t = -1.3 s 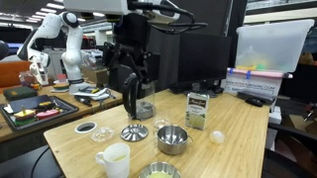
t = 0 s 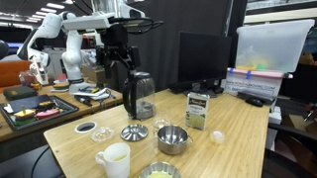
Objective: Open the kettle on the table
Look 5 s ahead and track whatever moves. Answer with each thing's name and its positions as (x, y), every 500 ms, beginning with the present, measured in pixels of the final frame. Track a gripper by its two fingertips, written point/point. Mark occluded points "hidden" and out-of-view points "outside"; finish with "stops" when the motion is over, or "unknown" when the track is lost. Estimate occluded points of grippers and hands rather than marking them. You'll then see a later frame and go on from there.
black robot gripper: (106, 69)/(132, 72) (107, 69)/(131, 71) (100, 73)/(124, 71) (103, 73)/(117, 70) (110, 71)/(115, 70) (116, 72)/(118, 72) (119, 76)/(121, 76) (120, 81)/(122, 80) (122, 88)/(124, 87) (124, 86)/(126, 86) (123, 82)/(125, 81)

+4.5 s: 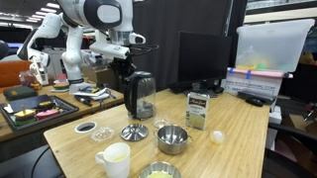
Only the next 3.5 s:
black robot gripper: (124, 86)/(126, 86) (122, 81)/(124, 81) (122, 79)/(124, 78) (124, 81)/(126, 80) (125, 85)/(127, 84) (125, 86)/(127, 85) (125, 98)/(127, 97) (127, 103)/(129, 102)

